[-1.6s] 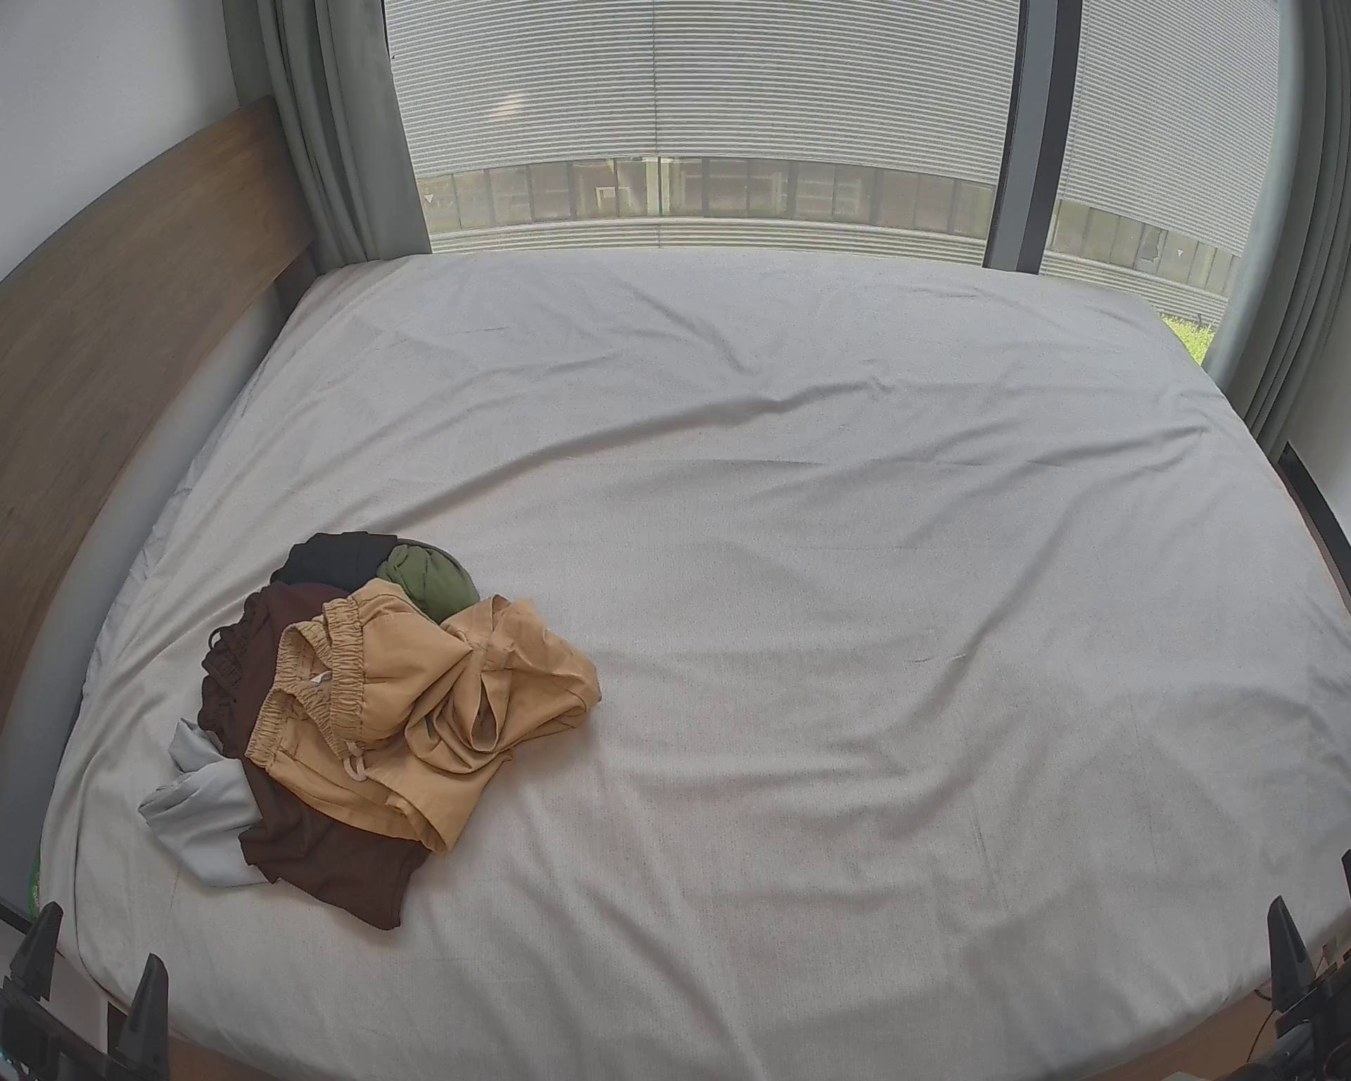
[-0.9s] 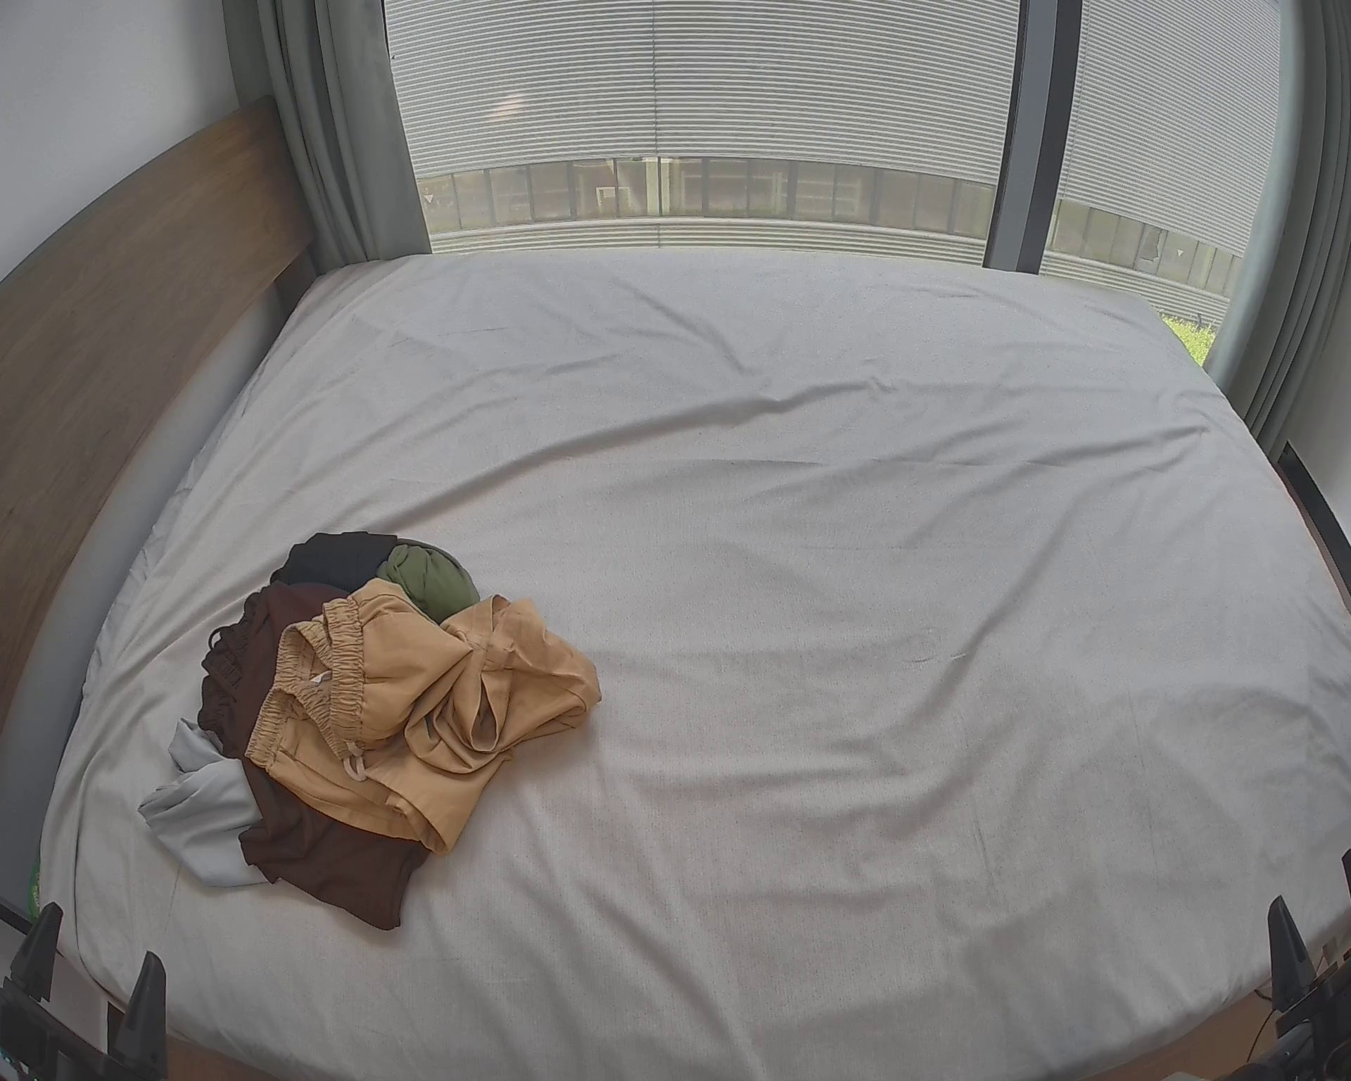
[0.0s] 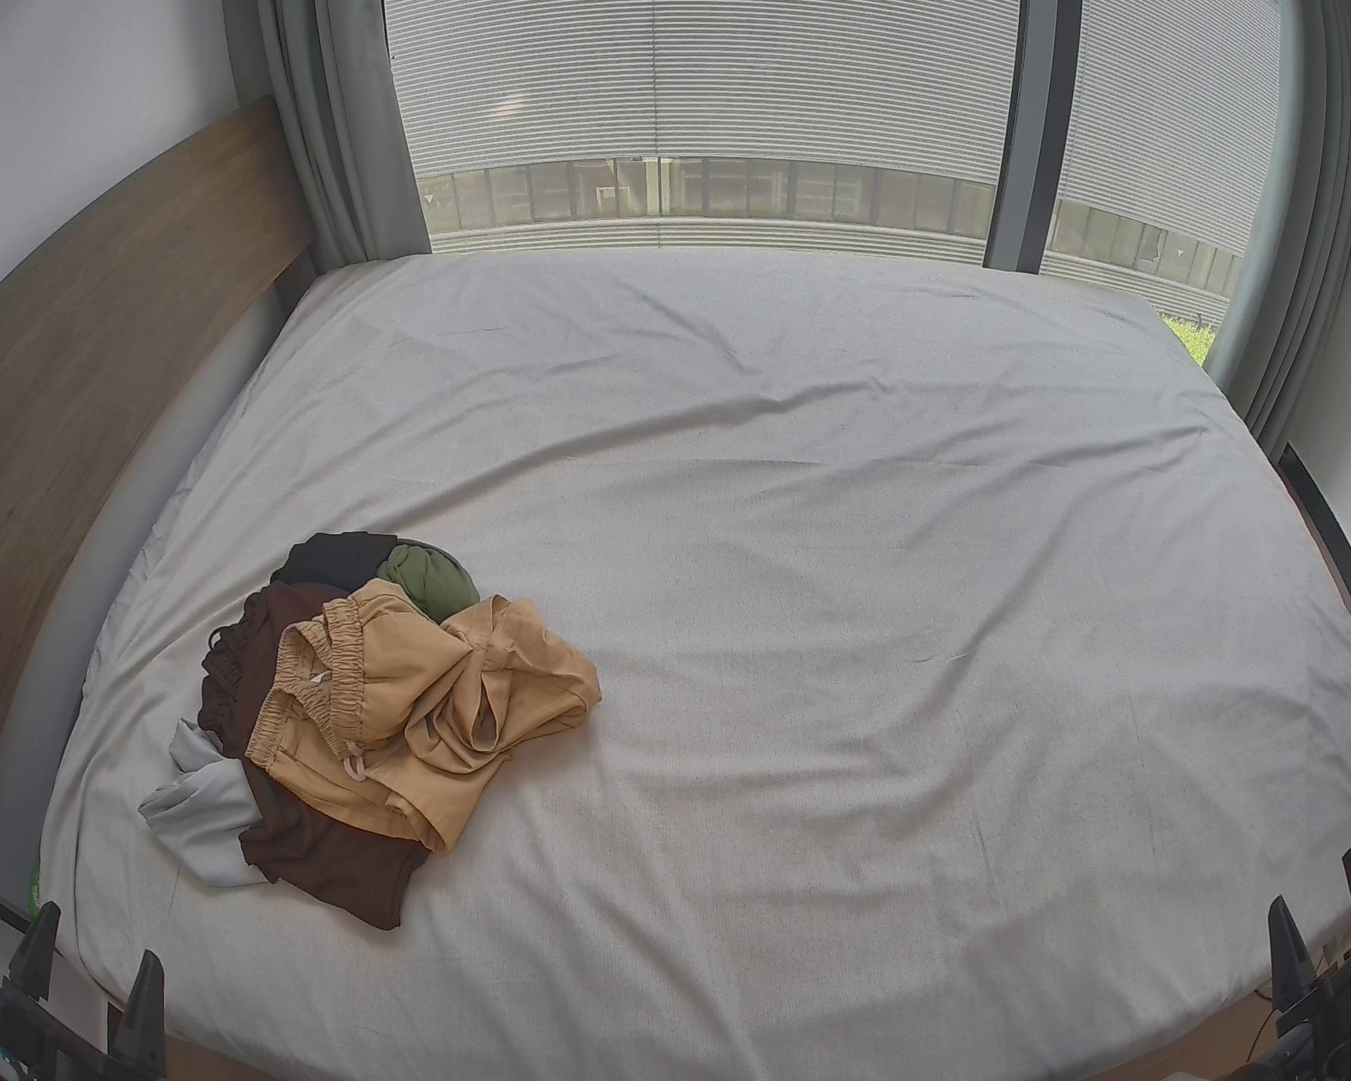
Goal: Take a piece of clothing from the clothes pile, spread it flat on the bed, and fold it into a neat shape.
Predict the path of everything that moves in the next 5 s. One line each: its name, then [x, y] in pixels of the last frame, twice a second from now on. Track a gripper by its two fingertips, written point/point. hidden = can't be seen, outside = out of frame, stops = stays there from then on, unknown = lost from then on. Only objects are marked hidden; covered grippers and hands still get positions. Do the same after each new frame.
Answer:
robot's left gripper: [56, 903]/[149, 953] [51, 899]/[144, 949] [9, 845]/[88, 888] [24, 765]/[94, 784] [81, 651]/[154, 639] [198, 581]/[279, 541] [238, 599]/[315, 558] [276, 626]/[349, 576] [307, 640]/[376, 586] [321, 637]/[388, 585] [340, 635]/[403, 580]

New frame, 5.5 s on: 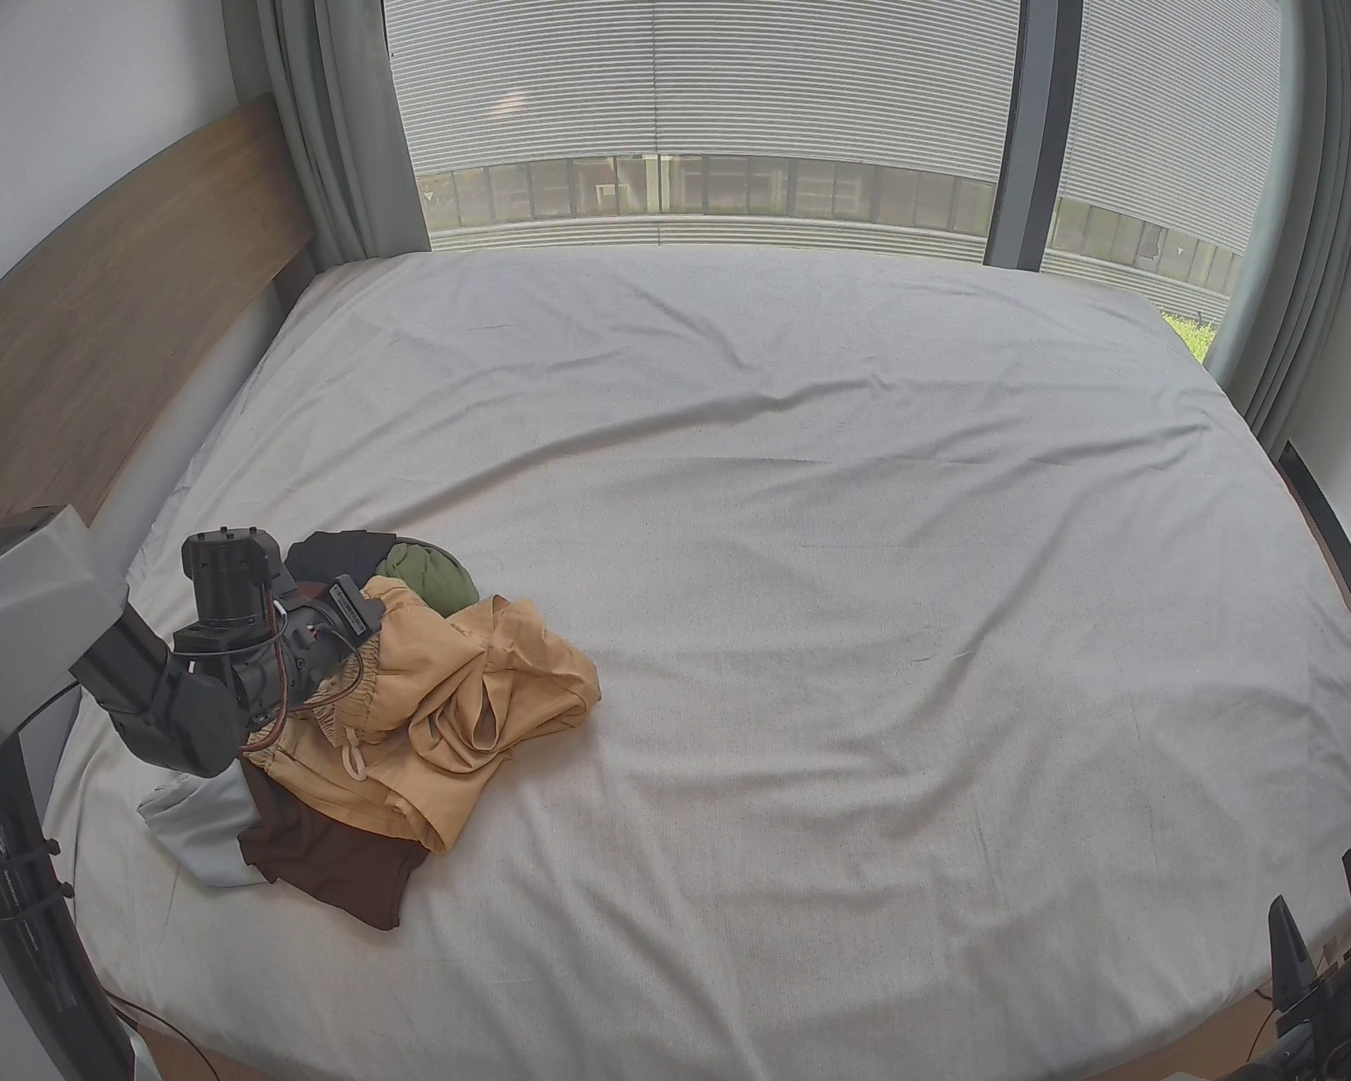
tan drawstring shorts: [418, 705] [418, 703] [424, 697] [431, 698] [441, 699] [463, 690] [503, 674] [553, 665] [667, 631] [795, 625] [848, 614]
robot's left gripper: [369, 613]/[379, 604] [377, 607]/[380, 604] [367, 606]/[370, 602] [375, 589]/[377, 584] [433, 579]/[434, 573] [473, 567]/[474, 560] [506, 480]/[506, 472] [563, 421]/[561, 411] [671, 306]/[668, 294] [848, 308]/[846, 295] [960, 232]/[956, 219]

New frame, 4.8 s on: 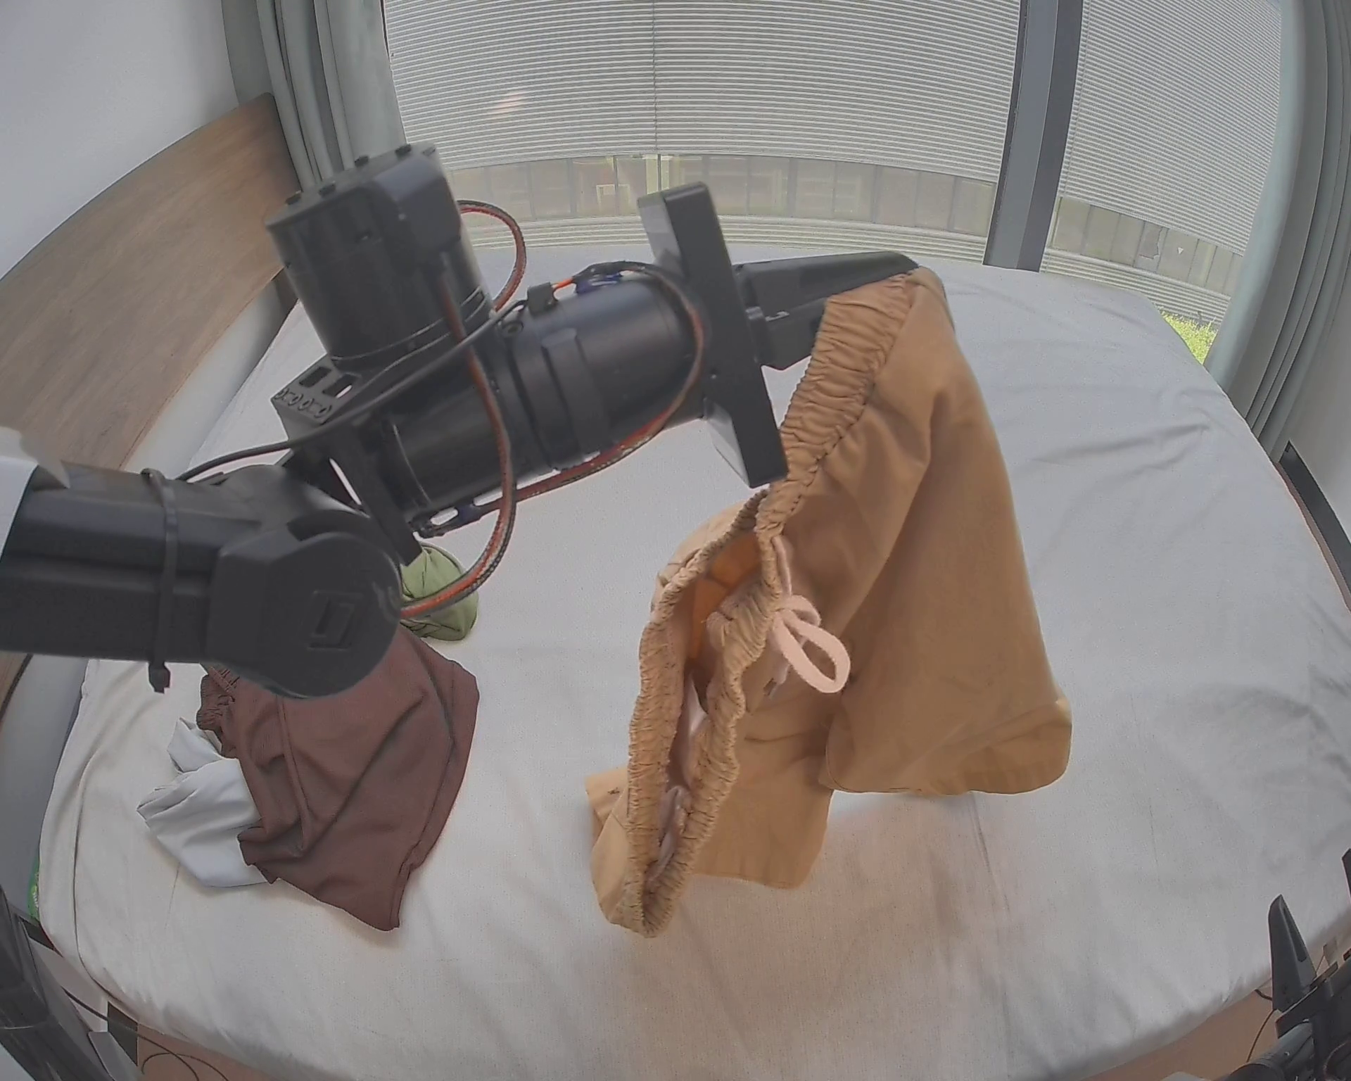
tan drawstring shorts: [842, 614] [857, 613] [825, 626] [742, 651] [706, 689] [709, 717] [716, 734] stops
robot's left gripper: [912, 269]/[910, 256] [970, 210]/[966, 198] [784, 363]/[782, 354] [614, 400]/[612, 390] [555, 513]/[555, 506] [522, 640]/[523, 638] [526, 705]/[529, 706] [528, 705]/[531, 706] [527, 701]/[530, 701] stops
robot's right gripper: [1282, 893]/[1349, 850] [1282, 893]/[1349, 850] [1282, 893]/[1349, 850] [1282, 893]/[1349, 850] [1281, 893]/[1349, 850] [1281, 894]/[1349, 850] [1281, 894]/[1349, 850] [1340, 844]/outside outside [1288, 520]/[1300, 538] [1095, 535]/[1139, 556]

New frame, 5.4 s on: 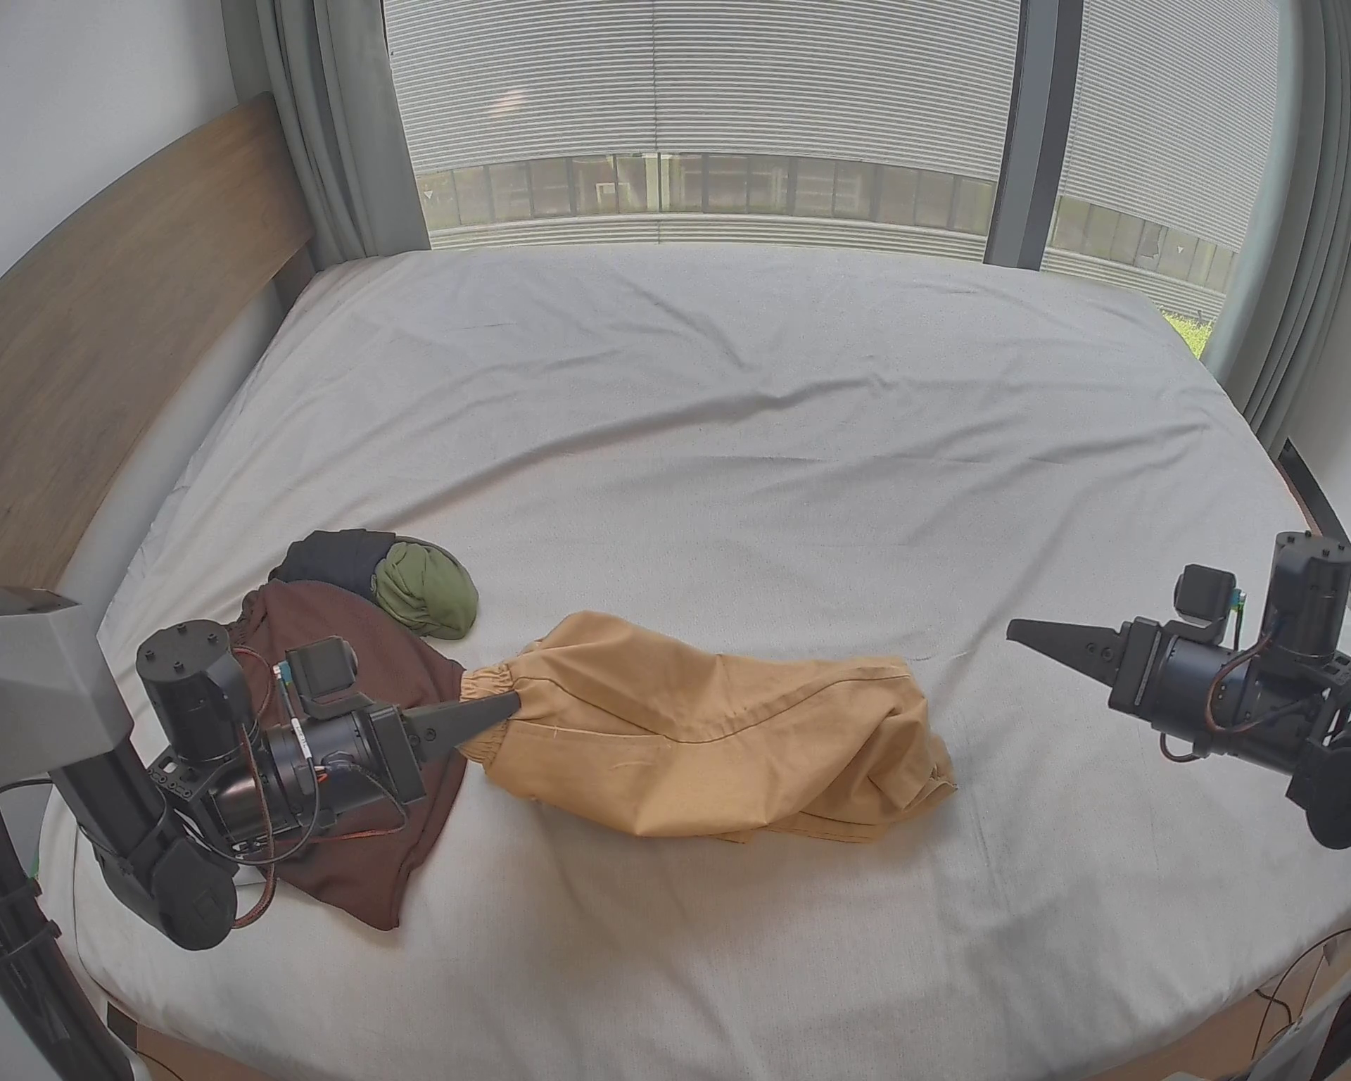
robot's left gripper: [510, 697]/[513, 698] [504, 692]/[506, 693] [503, 694]/[506, 695] [503, 694]/[505, 695] [503, 699]/[505, 699] [503, 700]/[506, 701] [496, 695]/[499, 696] stops
robot's right gripper: [1014, 624]/[1062, 648] [952, 673]/[1002, 701] [920, 703]/[965, 739] [891, 726]/[931, 764] [882, 707]/[918, 752] [897, 675]/[923, 720] [902, 749]/[904, 751] [890, 849]/[892, 849] [881, 815]/[925, 833] [897, 738]/[935, 768] [868, 716]/[905, 747]

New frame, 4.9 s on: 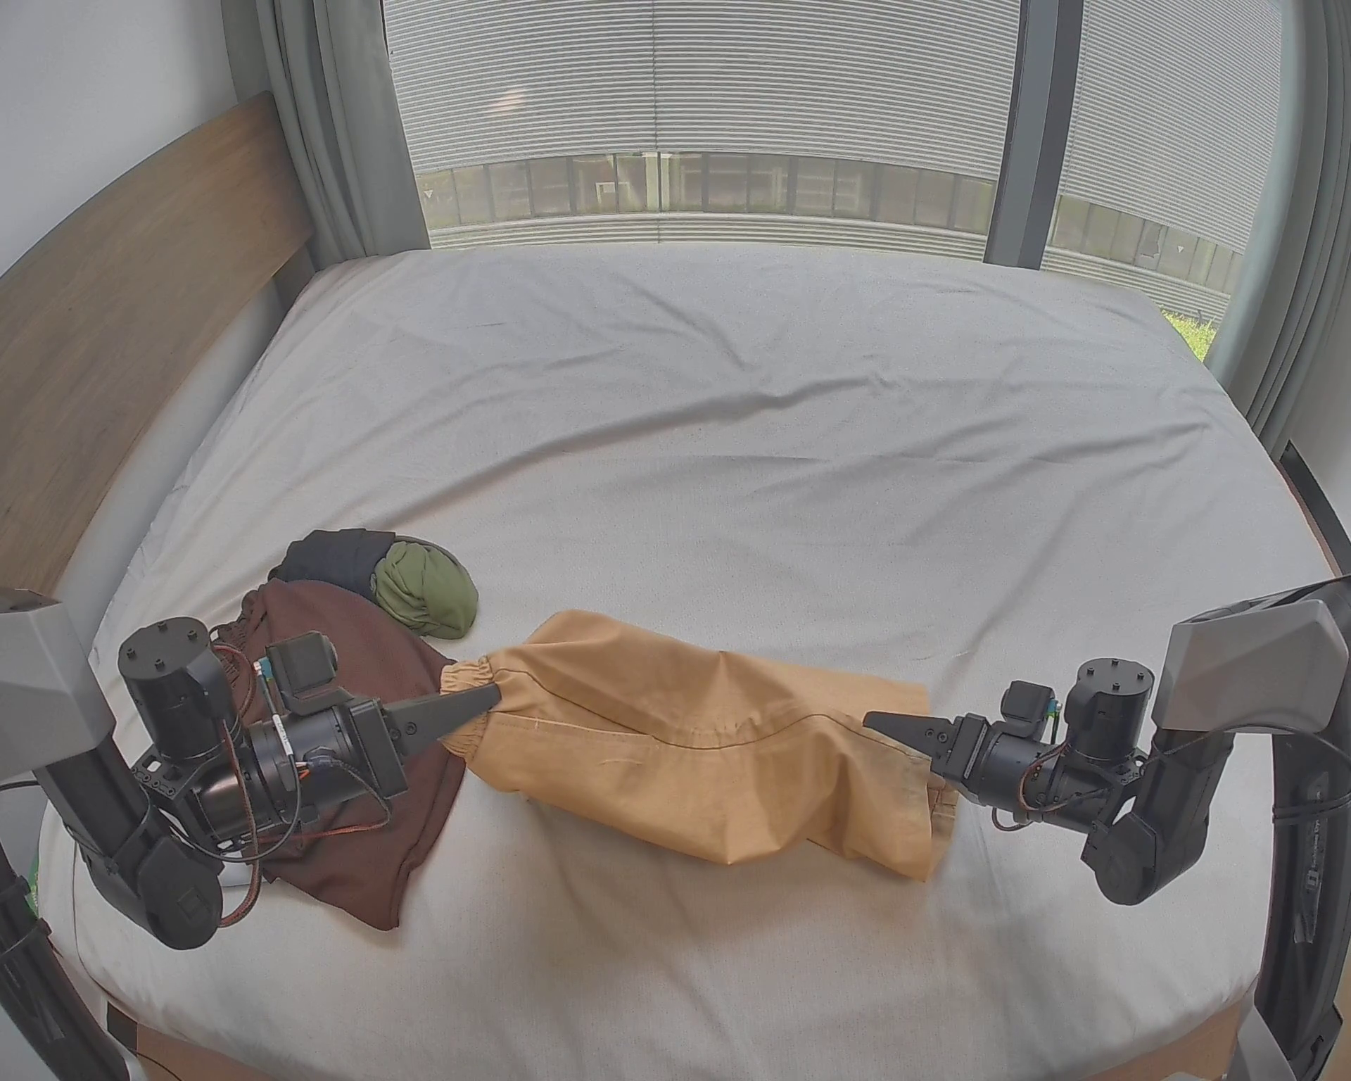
tan drawstring shorts: [703, 743] [704, 743] [706, 741] [714, 723] [727, 697] [739, 671] [728, 656] [723, 641] [725, 635] [726, 633] [721, 624]
robot's left gripper: [491, 689]/[493, 690] [492, 692]/[495, 692] [492, 689]/[494, 689] [492, 663]/[494, 664] [481, 618]/[483, 618] [453, 566]/[455, 567] [395, 535]/[397, 535] [370, 520]/[372, 520] [372, 522]/[374, 522] [368, 517]/[371, 517] [364, 477]/[367, 476]
robot's right gripper: [870, 716]/[907, 746] [863, 707]/[897, 742] [883, 723]/[884, 724] [920, 649]/[921, 651] [972, 568]/[972, 570] [1002, 526]/[1002, 527] [1025, 507]/[1025, 509] [1047, 499]/[1047, 501] [1068, 490]/[1068, 492] [1068, 486]/[1068, 487] [1034, 433]/[1034, 435]

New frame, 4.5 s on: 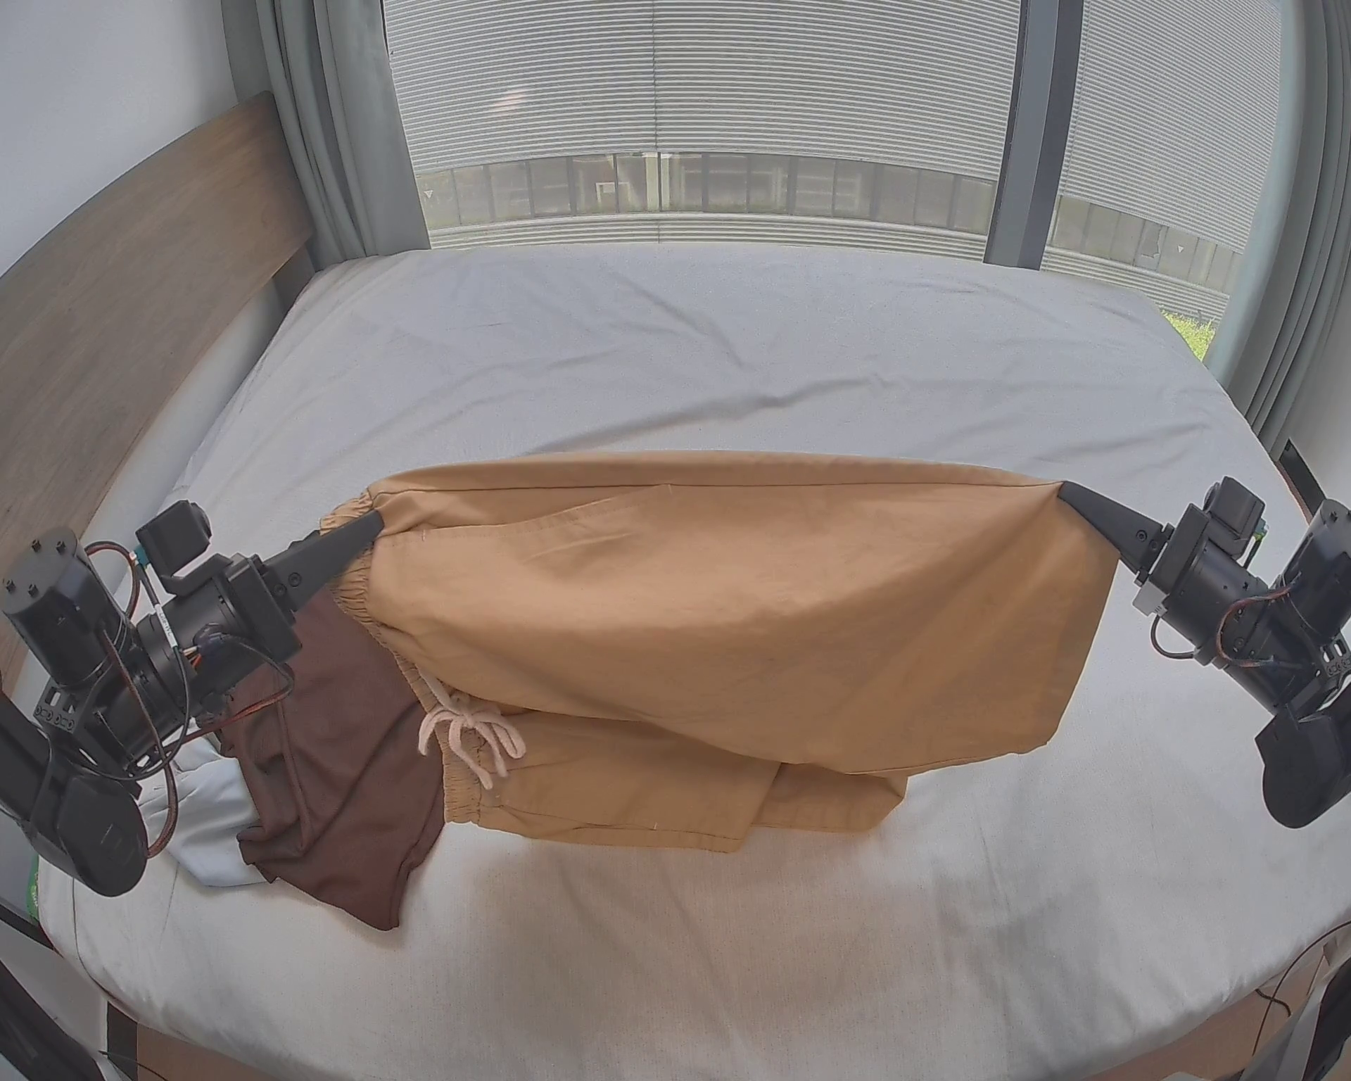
tan drawstring shorts: [726, 633] [721, 624] [715, 614] [711, 609] [711, 611] [711, 617] [702, 640] [688, 673] stops
robot's left gripper: [368, 517]/[371, 517] [364, 477]/[367, 476] [408, 458]/[411, 456] [437, 458]/[440, 456] [461, 462]/[465, 460] [475, 467]/[478, 465] [458, 475]/[507, 450] [428, 497]/[485, 458] [406, 568]/[469, 531] [403, 645]/[466, 620] [411, 675]/[475, 656]
robot's right gripper: [1068, 486]/[1068, 487] [1034, 433]/[1034, 435] [1004, 436]/[1004, 438] [979, 448]/[980, 449] [962, 440]/[963, 441] [948, 449]/[949, 451] [934, 431]/[957, 461] [914, 503]/[944, 528] [887, 605]/[927, 610] [894, 735]/[943, 719] [869, 806]/[918, 801]

